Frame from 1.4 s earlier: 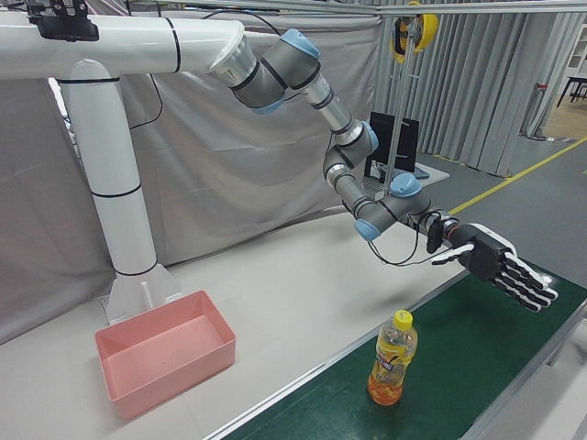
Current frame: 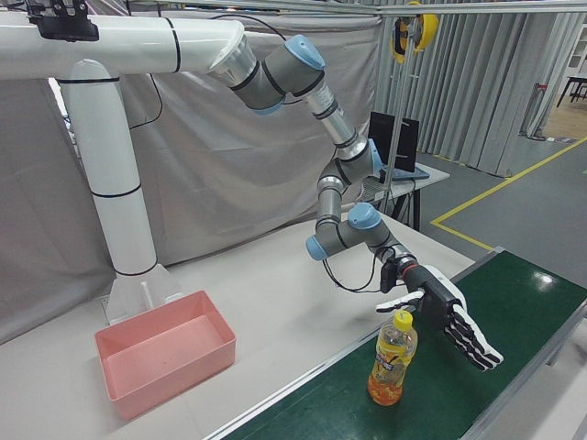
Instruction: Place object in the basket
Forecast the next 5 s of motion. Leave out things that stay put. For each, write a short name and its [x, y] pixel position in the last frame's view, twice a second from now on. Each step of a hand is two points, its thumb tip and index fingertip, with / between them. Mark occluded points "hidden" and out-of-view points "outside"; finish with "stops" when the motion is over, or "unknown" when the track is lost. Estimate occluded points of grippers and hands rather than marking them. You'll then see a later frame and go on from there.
iced tea bottle with yellow cap: [393, 359] [393, 359] [393, 359] [393, 359] [384, 357] [369, 352] [335, 344] [265, 330] [195, 317] [175, 317] [181, 324]
five-fingered robot hand: [378, 309]/[501, 359] [366, 319]/[489, 378] [353, 328]/[478, 396] [346, 336]/[445, 399] [342, 343]/[405, 387] [337, 350]/[374, 372] [313, 347]/[328, 358] [253, 323]/[253, 346] [192, 300]/[178, 333] [174, 293]/[155, 330] [180, 296]/[161, 332]

